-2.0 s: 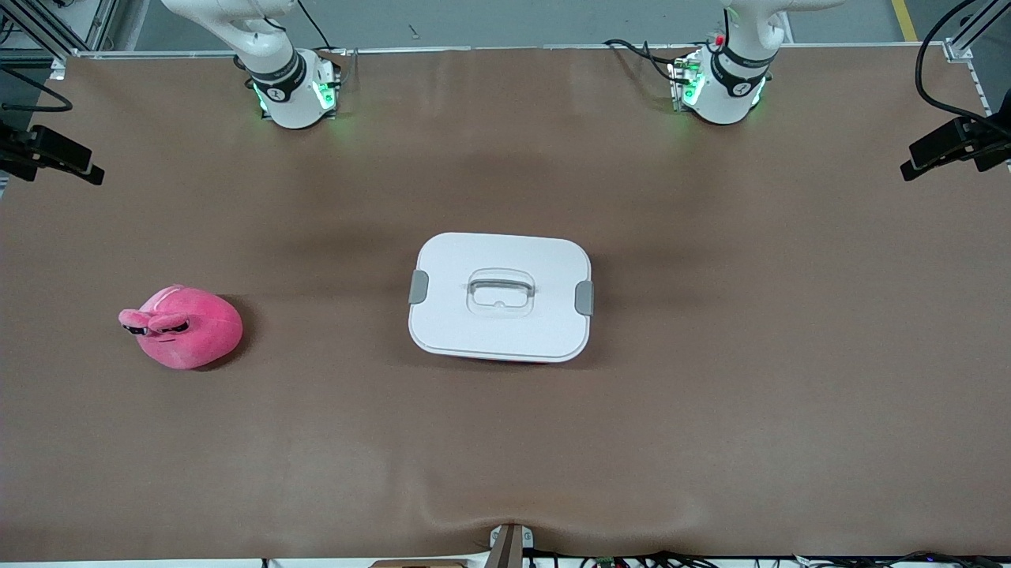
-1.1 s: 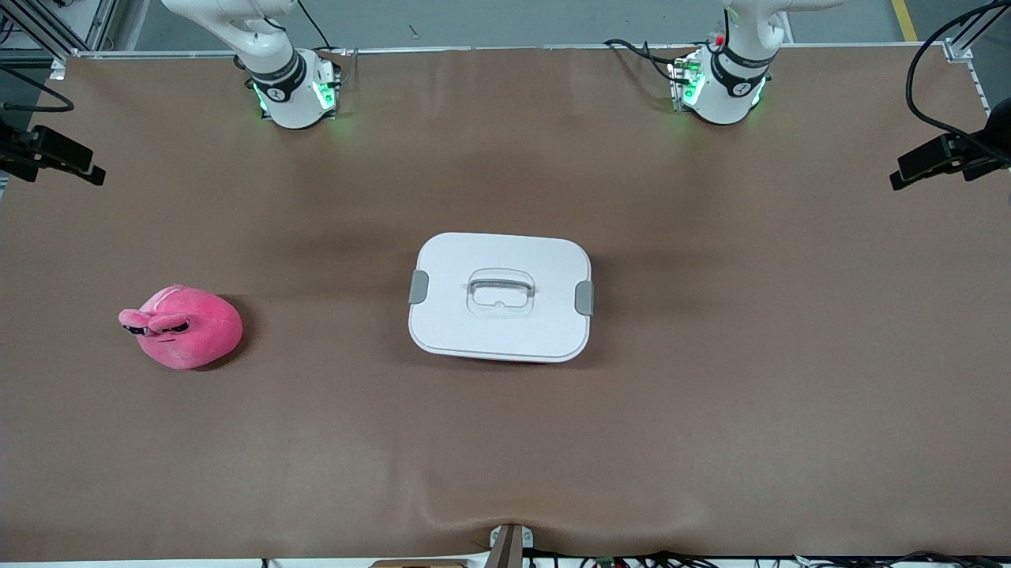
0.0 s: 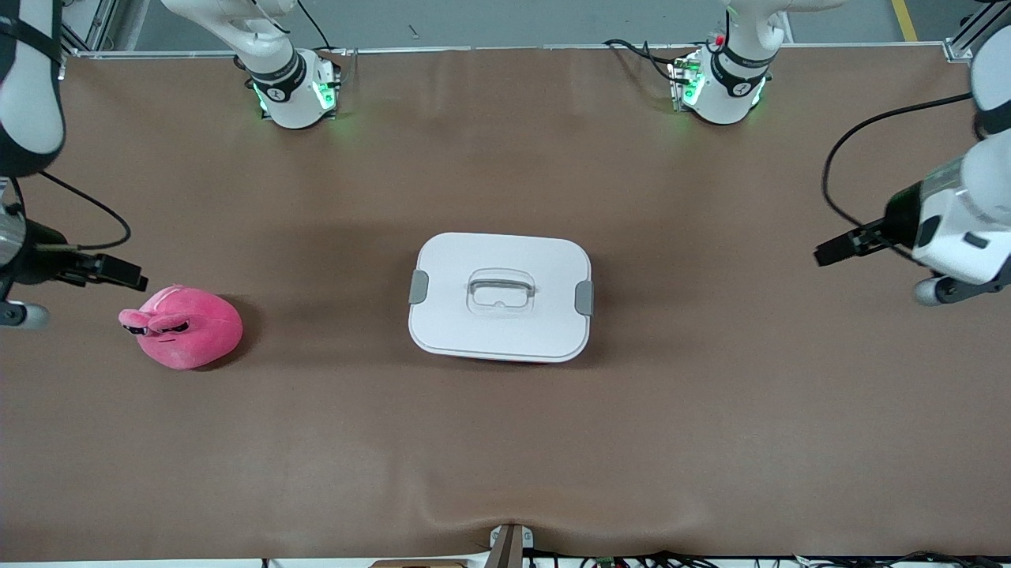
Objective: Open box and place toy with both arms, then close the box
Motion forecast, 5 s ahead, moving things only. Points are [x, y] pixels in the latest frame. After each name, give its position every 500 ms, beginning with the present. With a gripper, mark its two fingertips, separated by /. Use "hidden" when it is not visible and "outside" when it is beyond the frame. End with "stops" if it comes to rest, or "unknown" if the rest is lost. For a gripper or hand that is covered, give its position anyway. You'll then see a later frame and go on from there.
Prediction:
pink plush toy: [186, 327] [186, 327] [186, 327] [186, 327] [186, 327] [186, 327] [186, 327] [186, 327] [184, 333] [177, 352] [185, 340]
robot's left gripper: [822, 259]/[878, 240] [734, 283]/[779, 251] [661, 283]/[693, 241] [599, 287]/[619, 238] [549, 287]/[557, 237] [516, 282]/[519, 233] [489, 285]/[489, 241] [493, 296]/[491, 252] [498, 303]/[499, 262] [499, 295]/[500, 276] [501, 290]/[501, 286]
robot's right gripper: [86, 279]/[142, 284] [144, 322]/[197, 315] [154, 331]/[201, 301] [141, 338]/[172, 291] [150, 345]/[162, 297] [157, 344]/[167, 298] [166, 343]/[175, 298] [173, 329]/[175, 317] [168, 331]/[170, 325] [141, 349]/[144, 343] [114, 341]/[119, 334]

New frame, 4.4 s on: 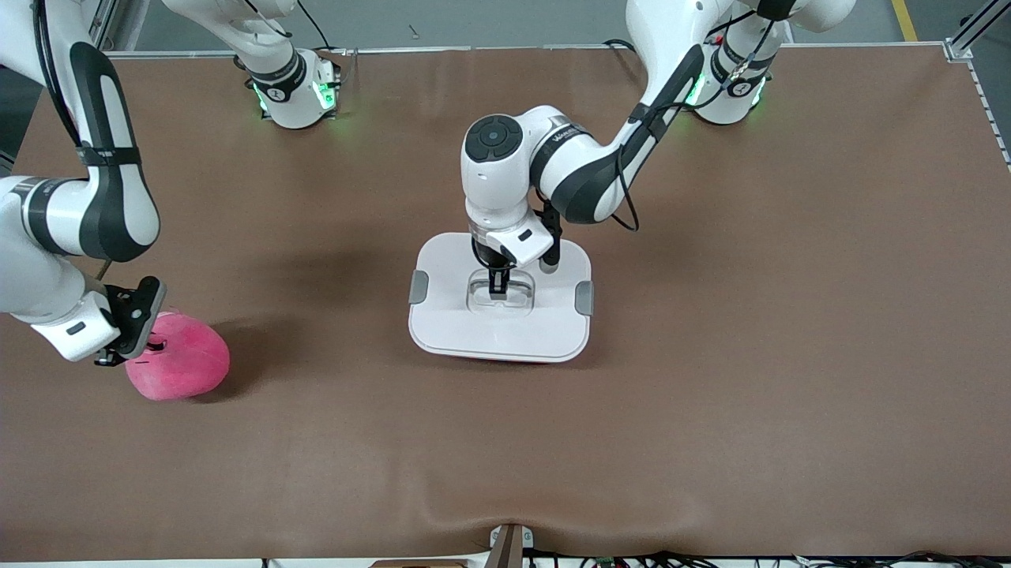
pink plush toy: [175, 355] [183, 343] [191, 332] [200, 320] [239, 305] [319, 293] [404, 280] [444, 289] [454, 294] [459, 297] [464, 300]
white box lid with grey handle: [501, 297] [500, 297] [499, 297] [498, 296] [508, 294] [565, 308] [629, 323] [685, 335] [702, 338] [711, 338] [720, 338]
robot's left gripper: [499, 298]/[500, 272] [501, 292]/[501, 283] [501, 290]/[501, 286] [497, 290]/[498, 286] [508, 288]/[508, 284] [563, 301]/[563, 298] [630, 316]/[630, 313] [691, 332]/[691, 328] [718, 337]/[718, 333] [728, 334]/[728, 330] [727, 332]/[727, 328]
robot's right gripper: [148, 345]/[151, 339] [115, 345]/[120, 338] [141, 331]/[147, 326] [168, 316]/[174, 312] [204, 304]/[210, 301] [284, 289]/[291, 289] [381, 268]/[388, 267] [427, 282]/[434, 281] [437, 284]/[443, 282] [441, 287]/[447, 286] [445, 297]/[451, 296]

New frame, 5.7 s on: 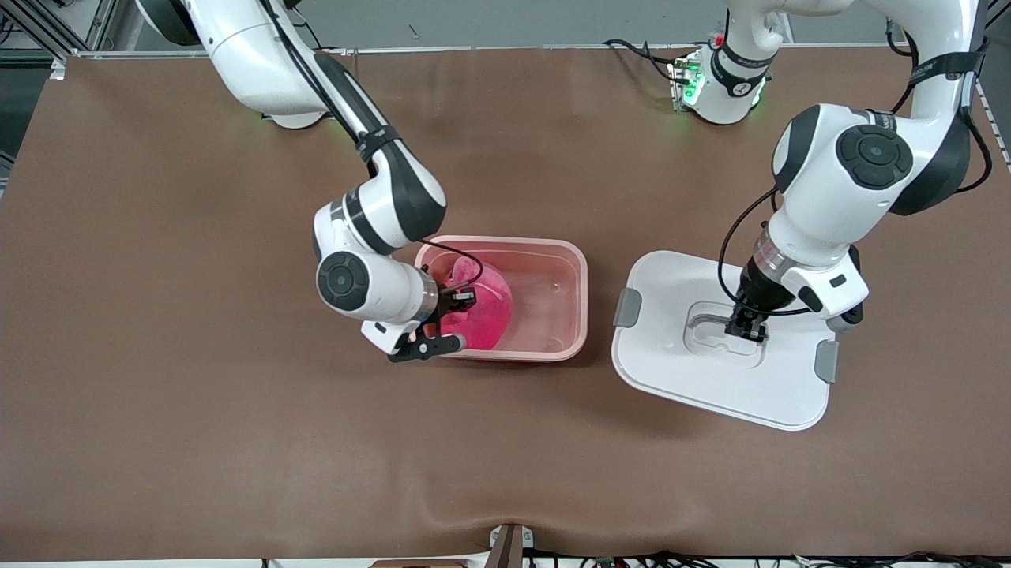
pink plush toy: [475, 303] [495, 305] [510, 307] [512, 308] [508, 308] [504, 305] [501, 303] [494, 301] [490, 300] [490, 300] hidden
white box lid with grey handle: [725, 339] [725, 339] [725, 339] [725, 339] [725, 339] [725, 339] [724, 339] [705, 334] [639, 320] [570, 308] [528, 302]
robot's left gripper: [731, 333]/[731, 330] [731, 333]/[732, 330] [732, 333]/[732, 330] [732, 333]/[732, 330] [732, 333]/[732, 330] [732, 333]/[733, 330] [732, 333]/[733, 330] [715, 329]/[715, 326] [646, 310]/[646, 307] [576, 304]/[576, 300] [529, 296]/[529, 293]
robot's right gripper: [457, 308]/[462, 306] [503, 305]/[509, 304] [528, 304]/[533, 303] [538, 303]/[544, 303] [527, 306]/[542, 304] [513, 309]/[554, 303] [511, 316]/[556, 309] [425, 337]/[473, 336] [277, 349]/[322, 347] [178, 313]/[221, 309] [94, 256]/[149, 251]

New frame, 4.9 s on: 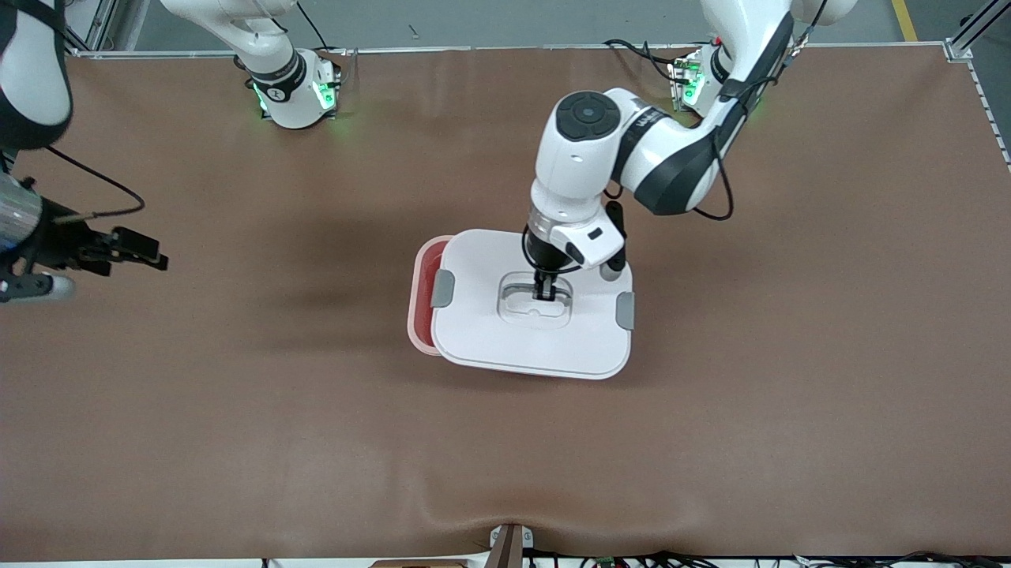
white box lid with grey handle: [532, 303] [516, 300] [508, 299] [499, 298] stops
robot's left gripper: [537, 298]/[537, 294] [520, 294]/[520, 291] [511, 293]/[511, 290] [501, 292]/[501, 289] [497, 292]/[498, 289] [498, 294]/[498, 291] [496, 295]/[496, 292] [498, 306]/[503, 276] [529, 312]/[542, 269] [585, 327]/[603, 280] [655, 338]/[682, 292]
robot's right gripper: [111, 270]/[164, 265] [73, 219]/[131, 218] [65, 210]/[125, 210] [72, 206]/[130, 208] [75, 199]/[134, 201] [67, 197]/[127, 198] [65, 196]/[126, 198] [68, 199]/[128, 200] [63, 199]/[124, 201] stops

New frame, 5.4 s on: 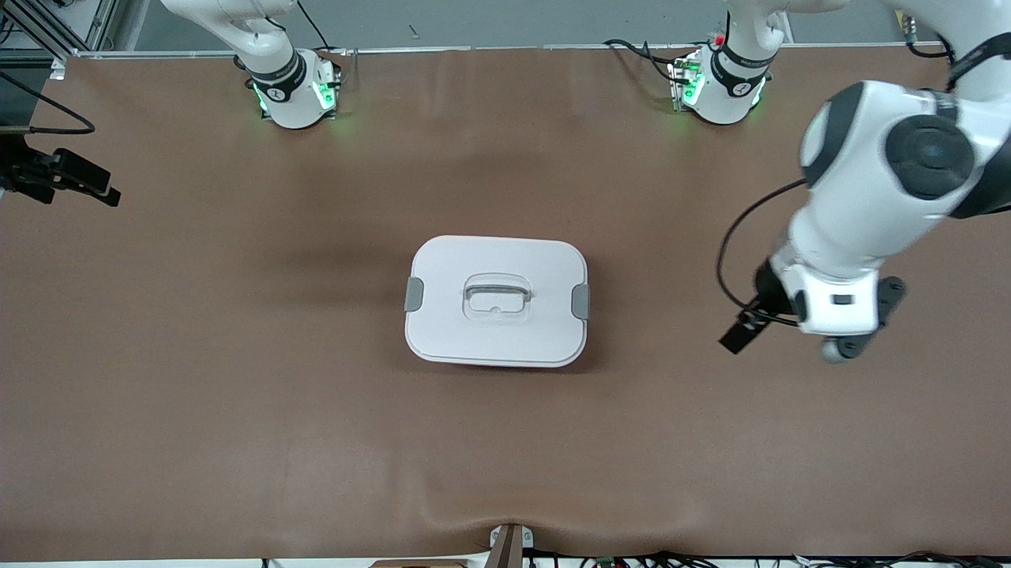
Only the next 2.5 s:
robot's left gripper: [728, 346]/[763, 305] [812, 316]/[854, 282] [828, 209]/[888, 188] [856, 187]/[922, 173] [850, 180]/[917, 169] [850, 185]/[918, 180]

